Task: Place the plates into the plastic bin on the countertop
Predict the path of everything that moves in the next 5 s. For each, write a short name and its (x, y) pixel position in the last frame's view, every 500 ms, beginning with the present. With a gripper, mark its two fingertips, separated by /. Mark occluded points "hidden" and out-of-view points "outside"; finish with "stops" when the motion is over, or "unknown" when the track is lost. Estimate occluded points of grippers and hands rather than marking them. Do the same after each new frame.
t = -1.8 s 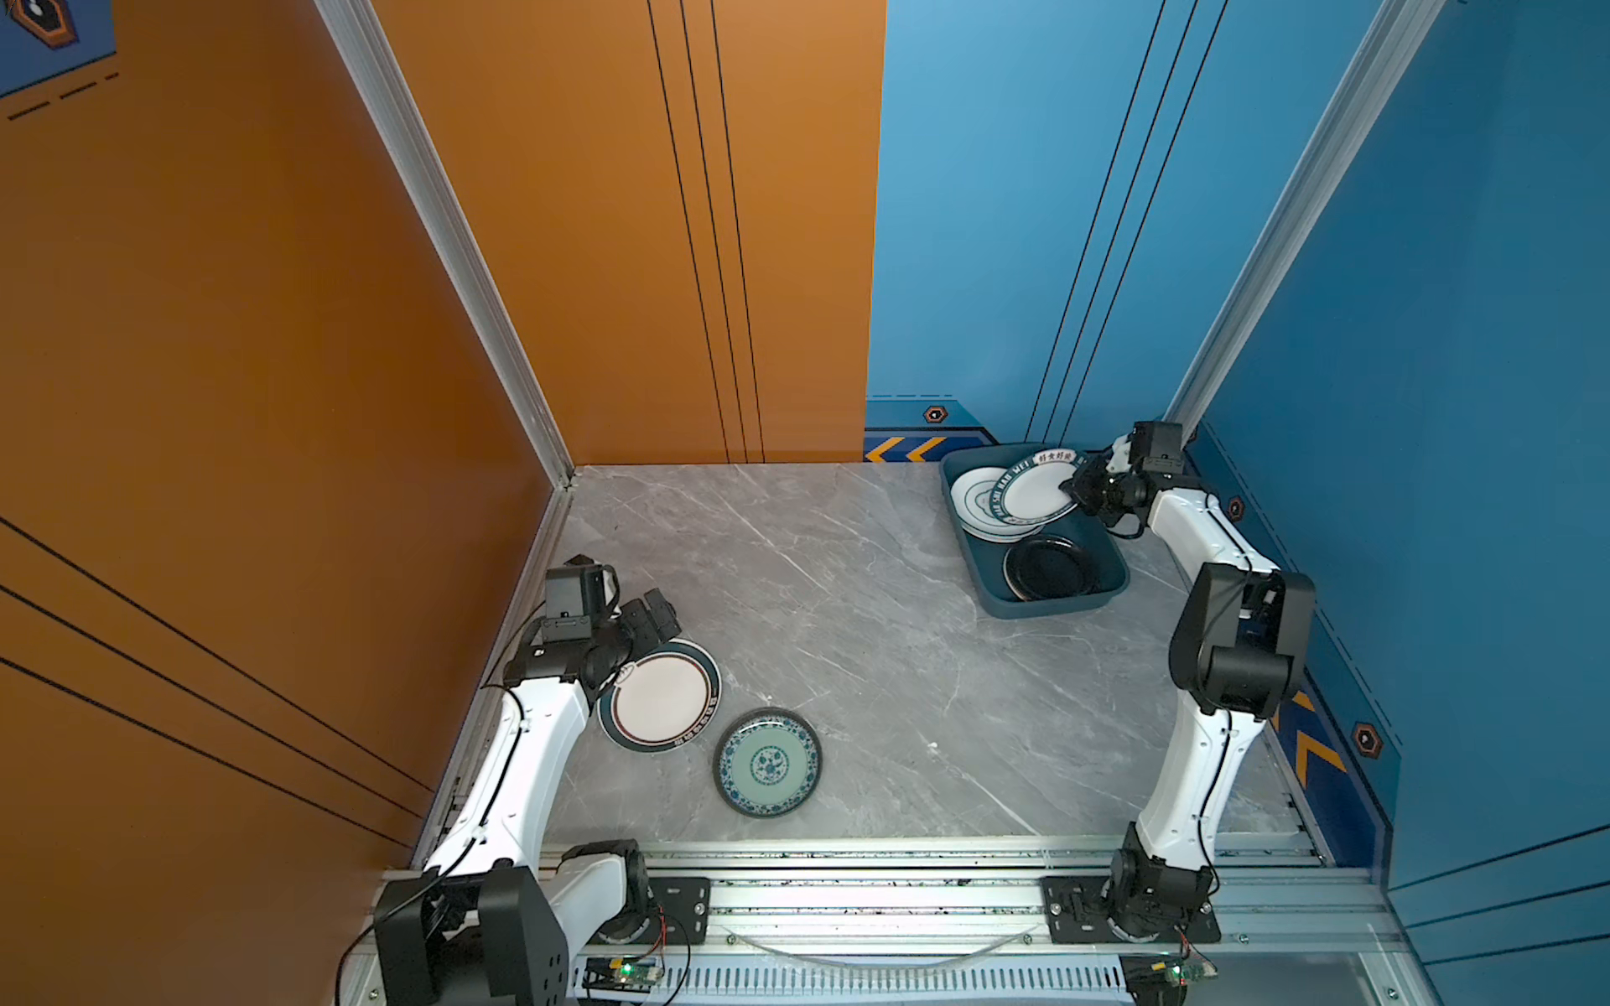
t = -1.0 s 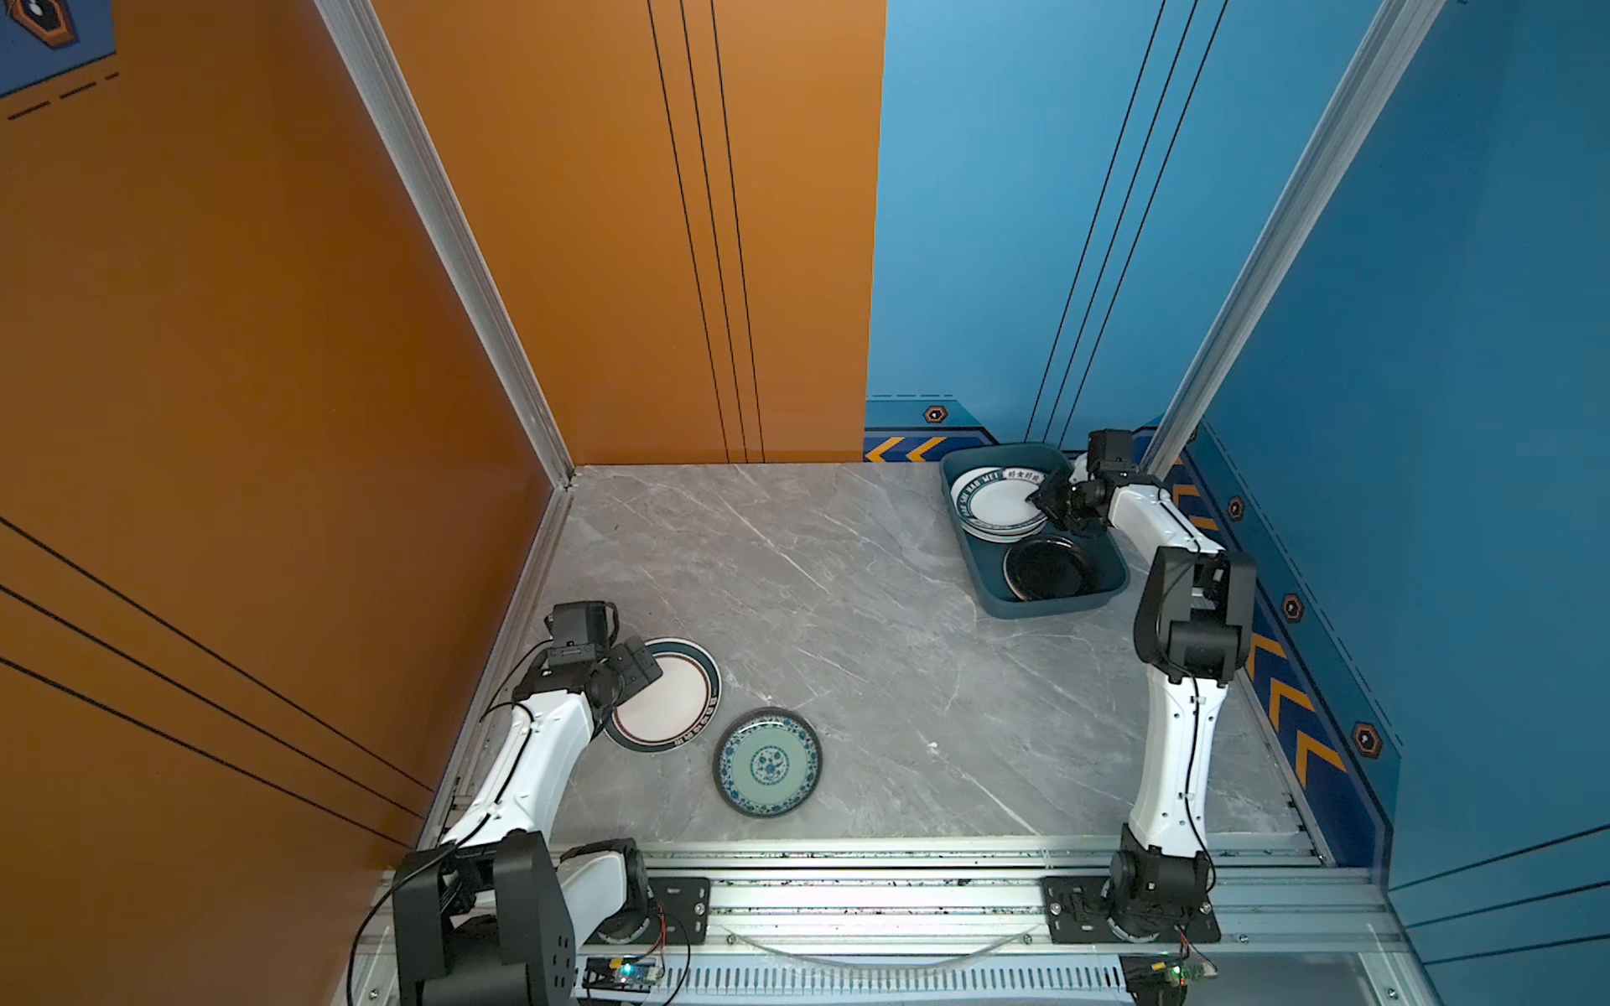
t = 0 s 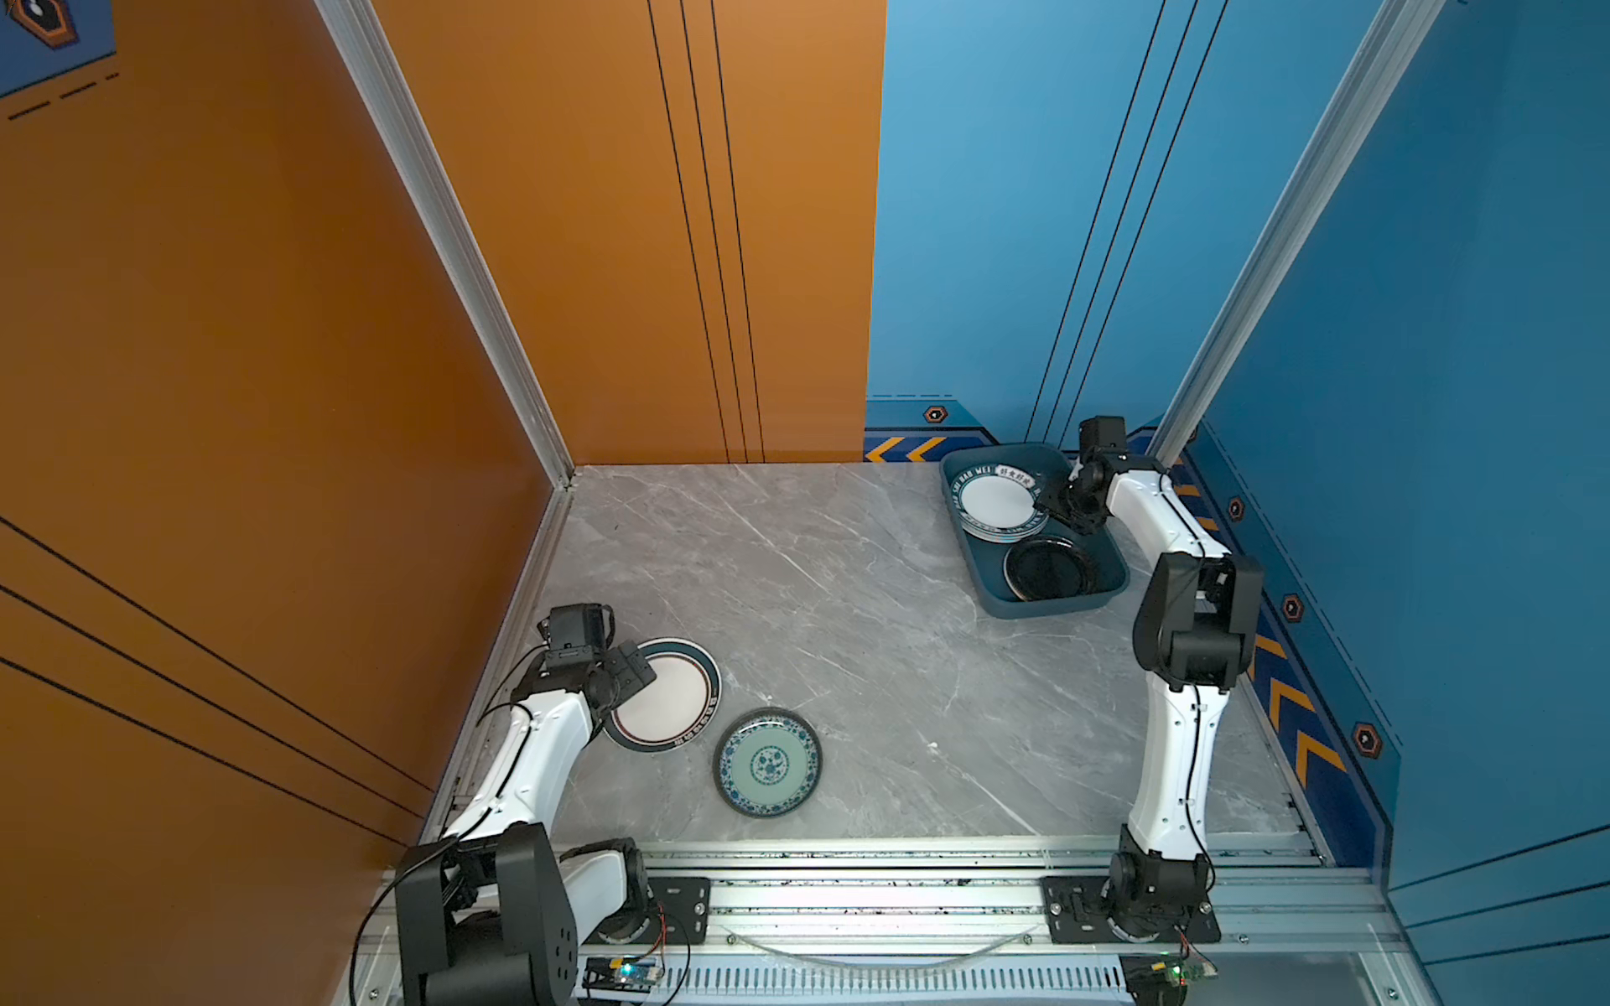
white plate with striped rim: (659, 694) (659, 694) (659, 694) (690, 678) (716, 659) (735, 640) (751, 631) (762, 614) (770, 586) stops
robot's left gripper: (578, 711)/(634, 670) (577, 730)/(632, 689) (598, 716)/(625, 690) (632, 685)/(646, 672) (662, 677)/(670, 671) (686, 660)/(688, 657) (705, 639)/(707, 637) (712, 621)/(714, 620) (716, 596)/(718, 595) stops
robot's right gripper: (1037, 504)/(1063, 519) (1012, 479)/(1068, 502) (991, 484)/(1043, 506) (988, 481)/(1038, 504) (976, 489)/(1026, 510) (948, 517)/(995, 536) (899, 557)/(935, 575) (858, 584)/(889, 601) (842, 588)/(867, 606) (810, 585)/(829, 603) (796, 580)/(802, 588)

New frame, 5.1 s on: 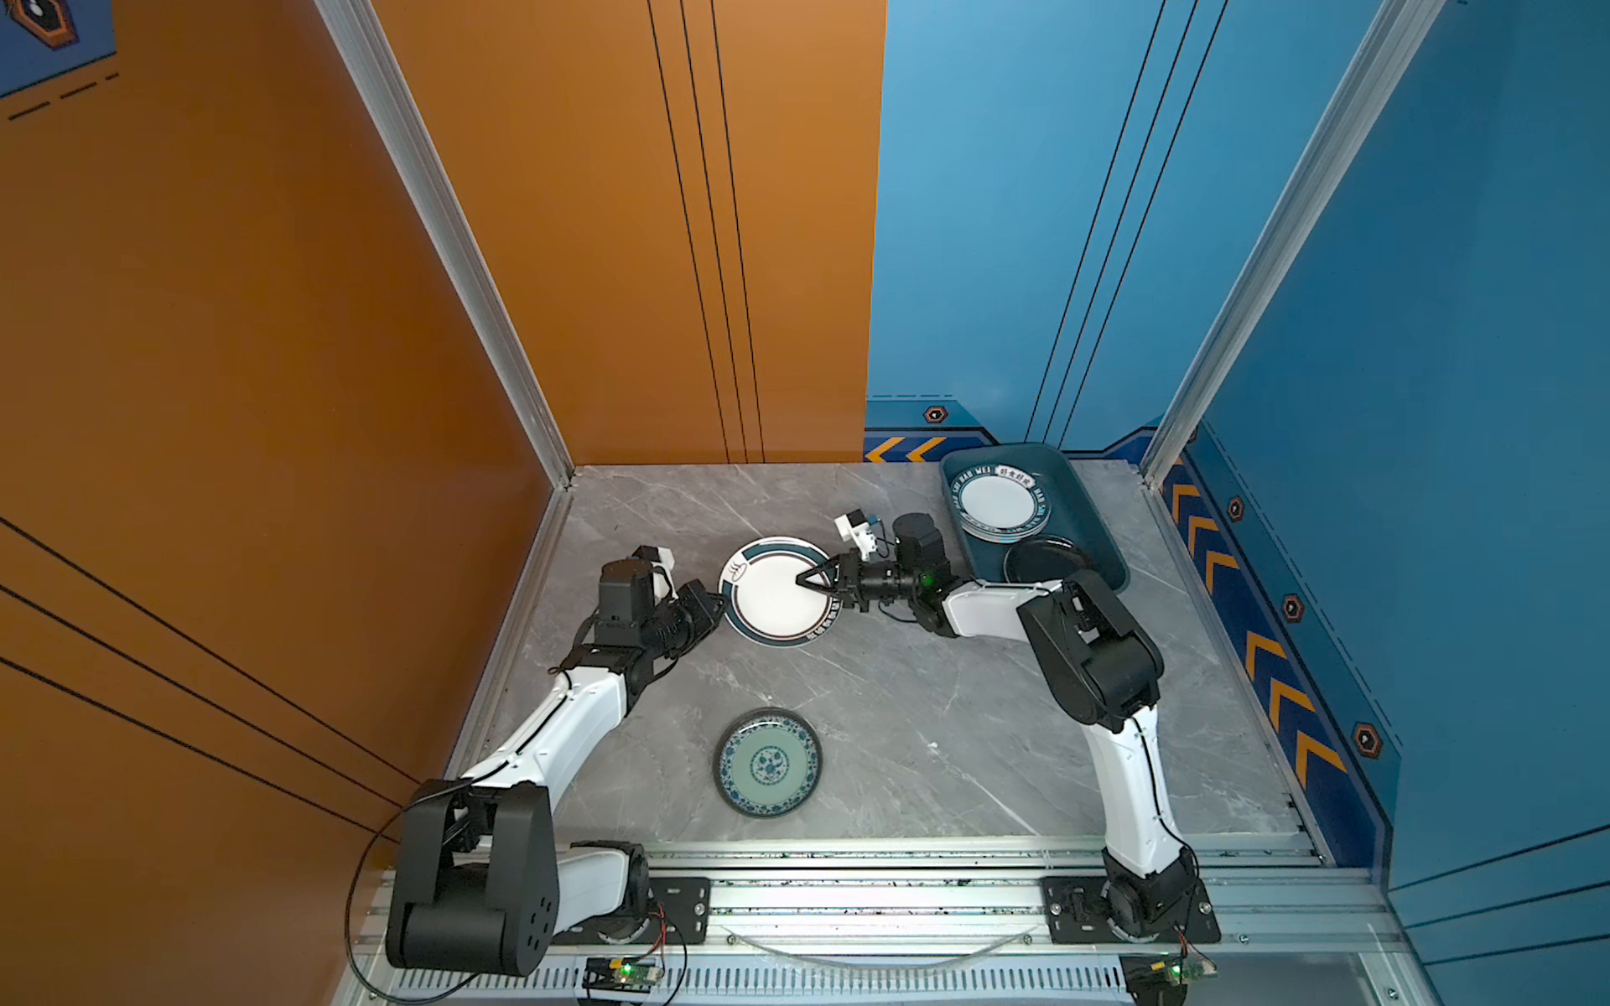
white plate with striped rim: (780, 591) (787, 599) (864, 550) (943, 520) (1021, 490) (1010, 492) stops
robot's left gripper: (727, 601)/(729, 600) (720, 614)/(743, 594) (698, 633)/(744, 609) (696, 702)/(749, 681) (679, 744)/(735, 719) (685, 758)/(737, 734) (693, 765)/(737, 744) (703, 761)/(740, 744) (710, 764)/(742, 749) (716, 765)/(737, 756) (739, 749)/(742, 748)
robot's right gripper: (797, 581)/(800, 585) (806, 586)/(808, 588) (947, 480)/(950, 482) (1072, 453)/(1075, 456) (1044, 484)/(1047, 486) (1028, 483)/(1036, 490) (1025, 499)/(1046, 514) (1017, 497)/(1049, 516) (1029, 509)/(1067, 527) (1034, 482)/(1074, 500) (998, 495)/(1037, 513)

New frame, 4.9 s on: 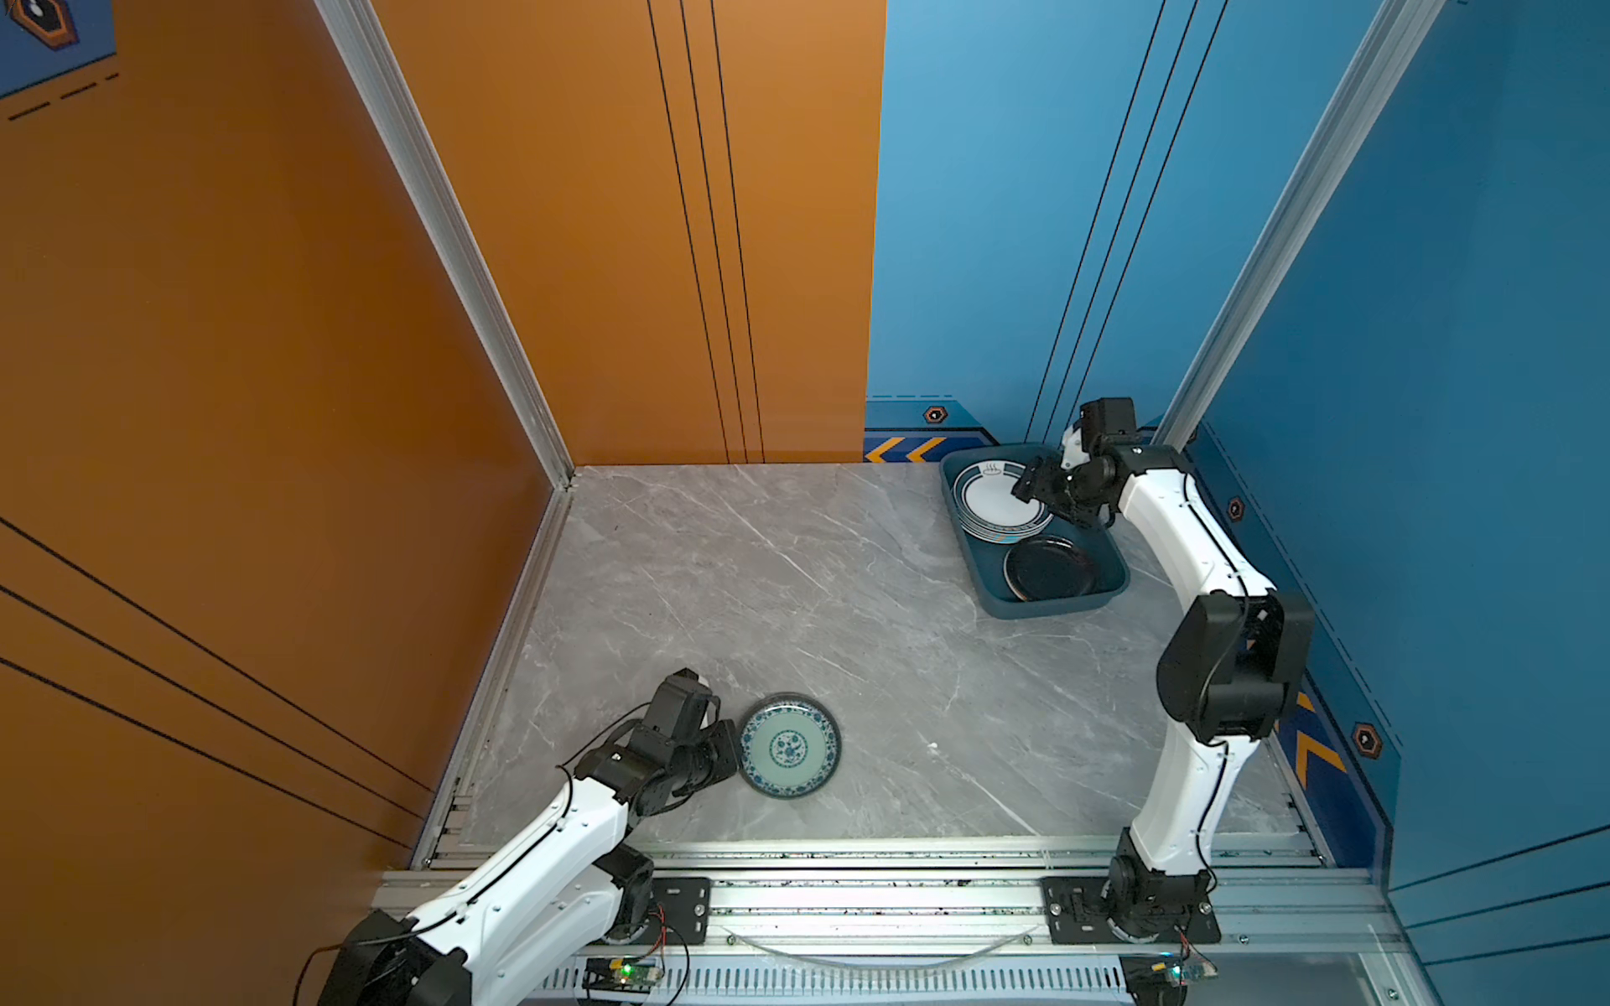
green patterned plate: (787, 744) (796, 728) (816, 668) (831, 645) (844, 630) (855, 619) (994, 541) (1051, 553) (1059, 563) stops
robot's left gripper: (737, 753)/(740, 752) (744, 741)/(746, 740) (766, 677)/(768, 676) (786, 637)/(788, 636) (811, 626)/(813, 625) (808, 627)/(828, 618) (799, 629)/(840, 614) (787, 625)/(826, 610) (780, 633)/(818, 617) stops
robot's right gripper: (1013, 491)/(1053, 509) (936, 553)/(971, 566) (903, 610)/(931, 623) (864, 616)/(887, 625) (854, 619)/(864, 625) (860, 616)/(863, 618) (997, 540)/(1002, 544) (1058, 553)/(1063, 557) (1066, 567)/(1071, 571) (1066, 568)/(1092, 585) (1082, 569)/(1115, 585)

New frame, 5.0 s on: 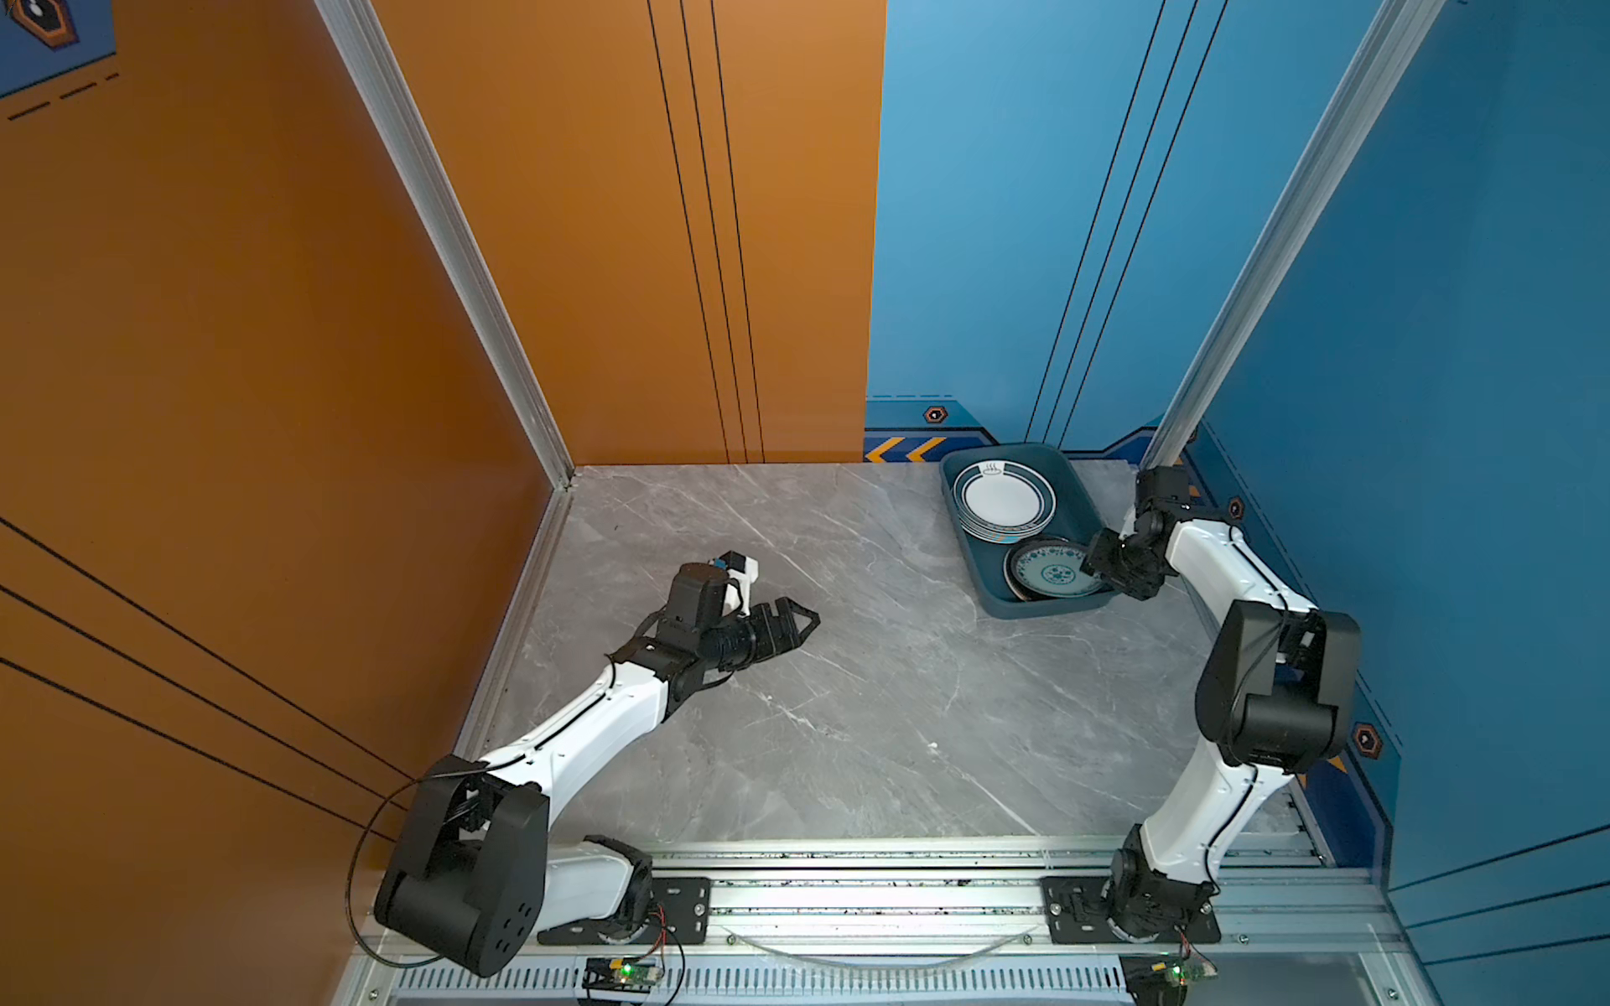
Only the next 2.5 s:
robot's left gripper: (778, 636)/(817, 619) (779, 636)/(815, 620) (780, 637)/(816, 621) (781, 639)/(817, 623) (781, 630)/(819, 616) (718, 584)/(776, 578)
robot's right gripper: (1082, 569)/(1115, 585) (1082, 558)/(1111, 568) (1069, 577)/(1094, 585) (1063, 581)/(1088, 589) (1046, 543)/(1098, 560) (1029, 540)/(1096, 551)

